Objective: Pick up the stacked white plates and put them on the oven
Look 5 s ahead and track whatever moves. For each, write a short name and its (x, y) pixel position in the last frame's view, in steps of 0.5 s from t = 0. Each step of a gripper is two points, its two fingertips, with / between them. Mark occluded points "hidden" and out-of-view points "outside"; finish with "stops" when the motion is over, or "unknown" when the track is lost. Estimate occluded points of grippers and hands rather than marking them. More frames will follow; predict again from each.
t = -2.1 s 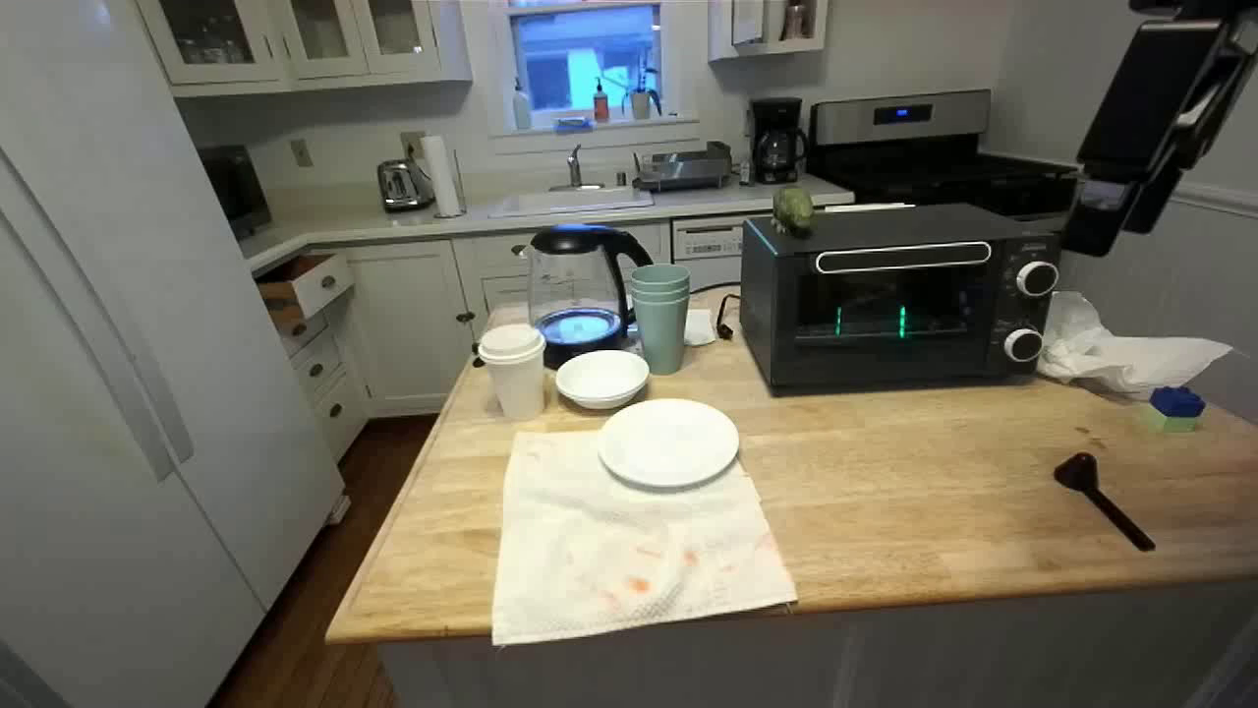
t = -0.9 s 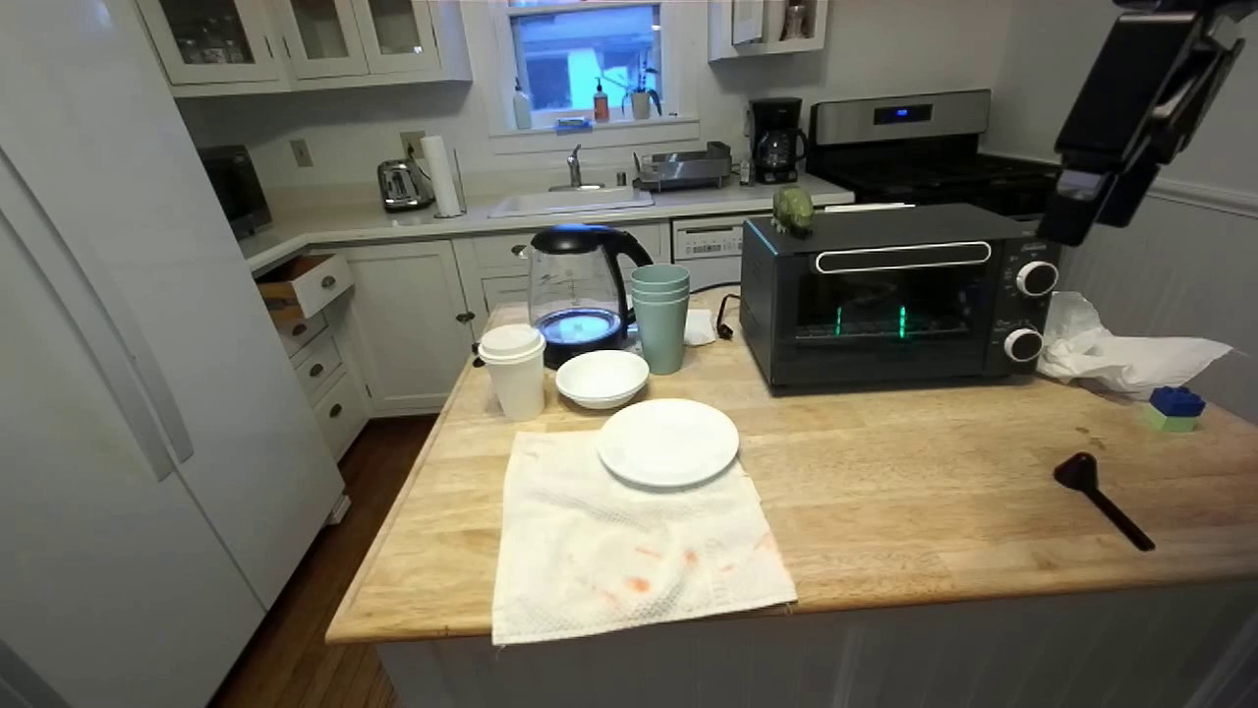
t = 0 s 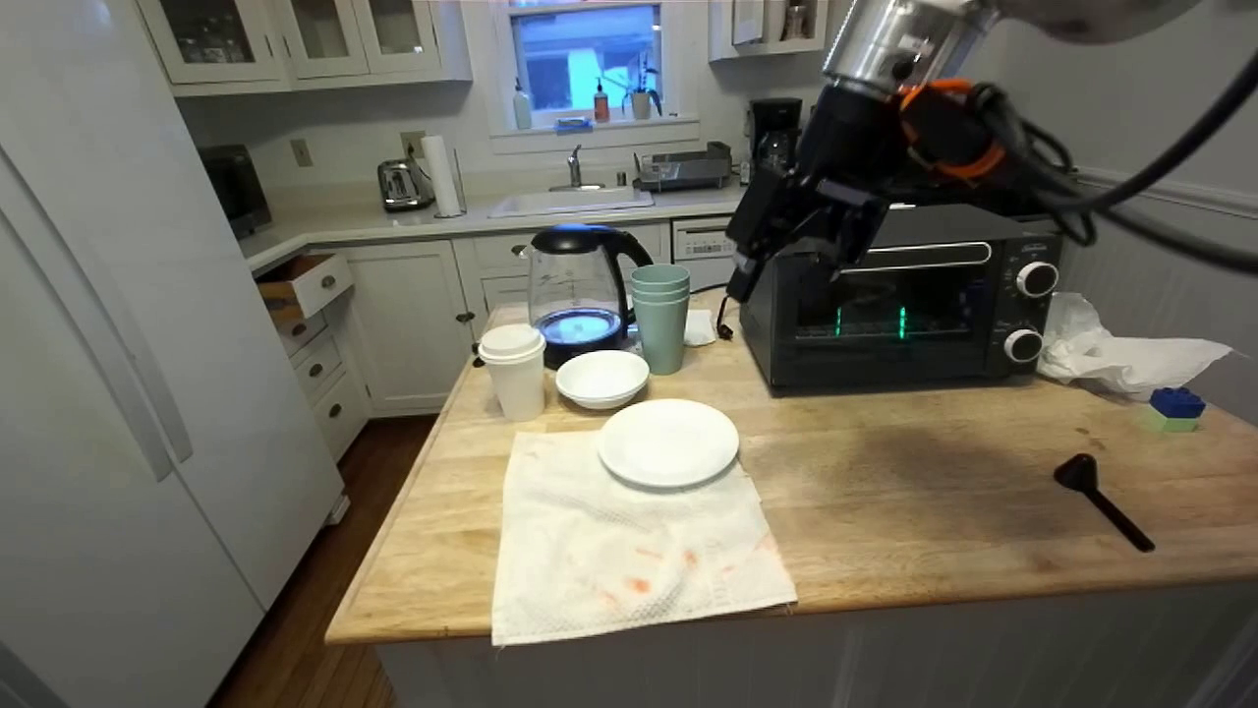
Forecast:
stacked white plates: (668, 442) (668, 442) (668, 442) (668, 442) (668, 442) (668, 442) (668, 442) (667, 442) (659, 442) (650, 442) (635, 442)
gripper: (804, 300)/(741, 298) (759, 393)/(697, 387) (753, 408)/(694, 404) (751, 407)/(694, 403) (759, 407)/(712, 400) (747, 428)/(703, 414) (740, 434)/(696, 414) (731, 438)/(686, 410) (721, 438)/(686, 411) (707, 430)/(685, 411) (691, 426)/(687, 422)

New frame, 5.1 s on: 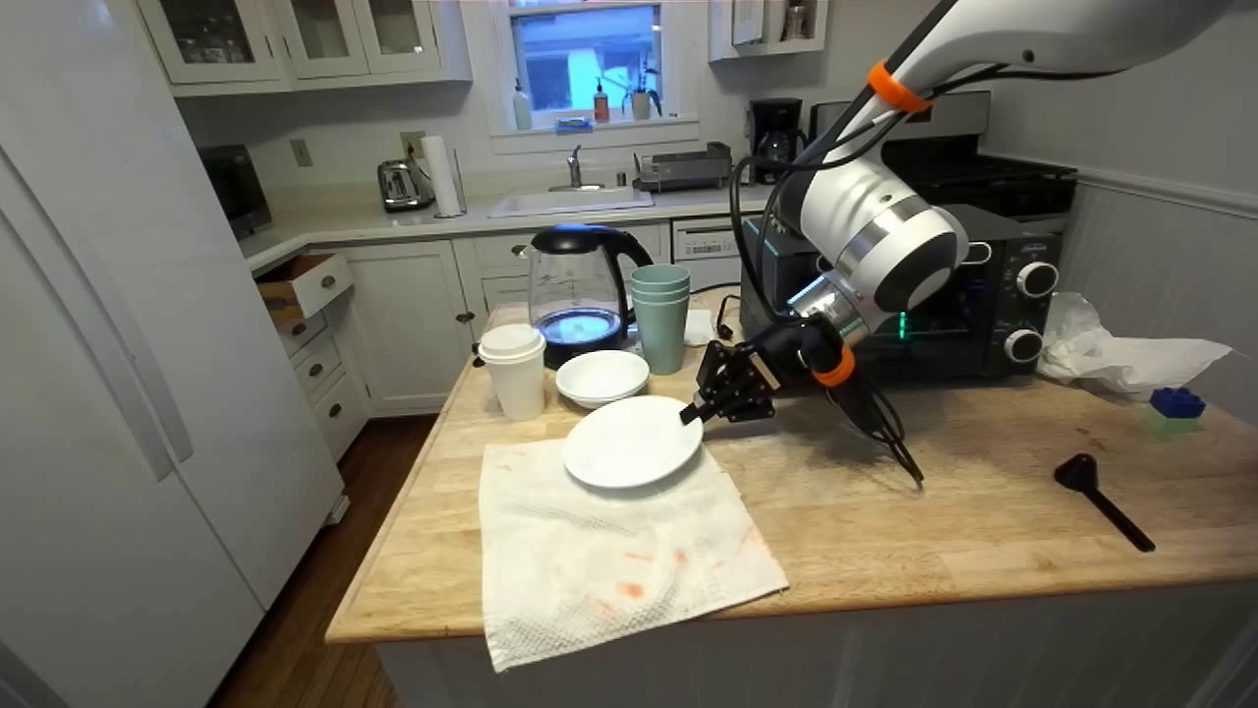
stacked white plates: (633, 442) (630, 440) (649, 443) (696, 450) (748, 425) (800, 384) (820, 367) (829, 355) (864, 305) (928, 229) (982, 180)
gripper: (690, 427)/(687, 424) (686, 430)/(682, 427) (707, 428)/(704, 424) (758, 447)/(755, 443) (824, 429)/(821, 424) (877, 387)/(874, 381) (895, 359)/(892, 353) (897, 367)/(894, 361) (931, 320)/(928, 312) (996, 253)/(994, 246) (1050, 204)/(1049, 196)

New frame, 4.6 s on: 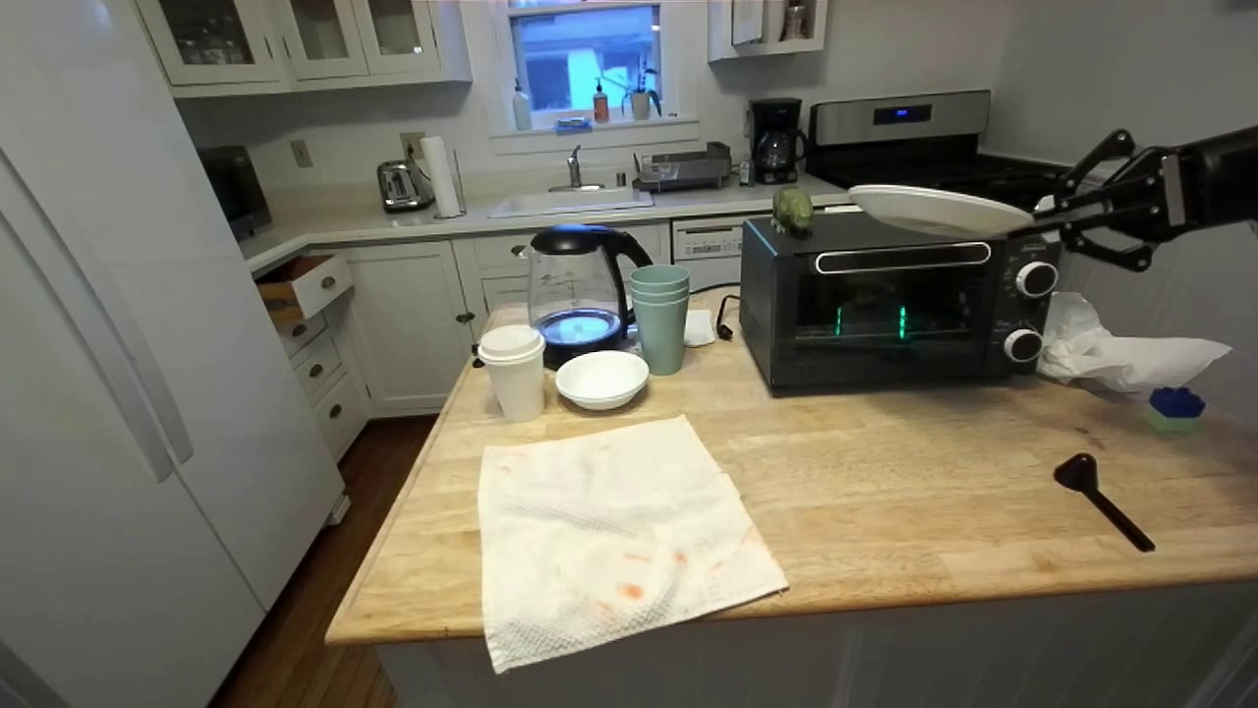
stacked white plates: (941, 212) (989, 174) (1000, 161) (982, 164) (963, 167) (947, 170) (943, 170) (928, 182) (919, 199) stops
gripper: (1008, 240)/(1007, 232) (1057, 201)/(1056, 193) (1071, 173)/(1069, 166) (1045, 141)/(1043, 134) (1012, 172)/(1010, 166) (1010, 175)/(1008, 169) (1005, 173)/(1003, 167) (984, 183)/(982, 177) (971, 205)/(969, 200) (966, 204)/(964, 199) (973, 216)/(961, 186)

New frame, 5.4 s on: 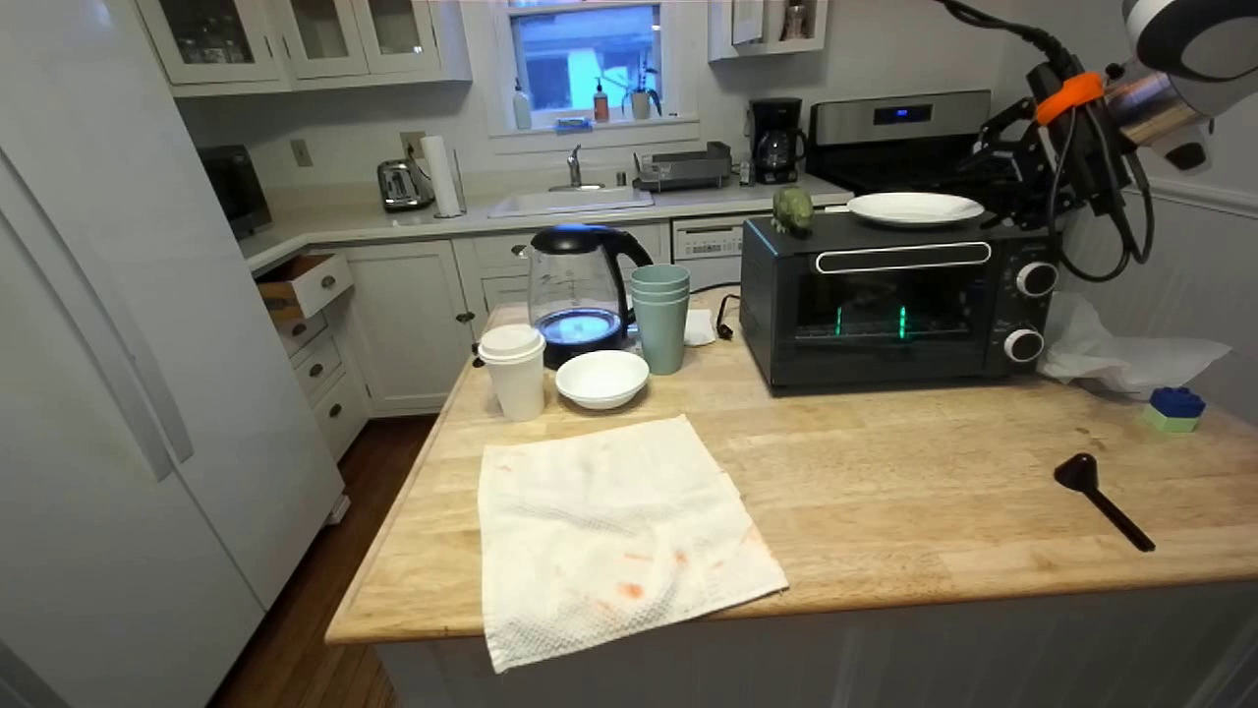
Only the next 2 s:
gripper: (983, 224)/(962, 171) (1022, 215)/(992, 155) (1052, 213)/(1006, 153) (1062, 224)/(1003, 177) (1057, 235)/(1002, 196)

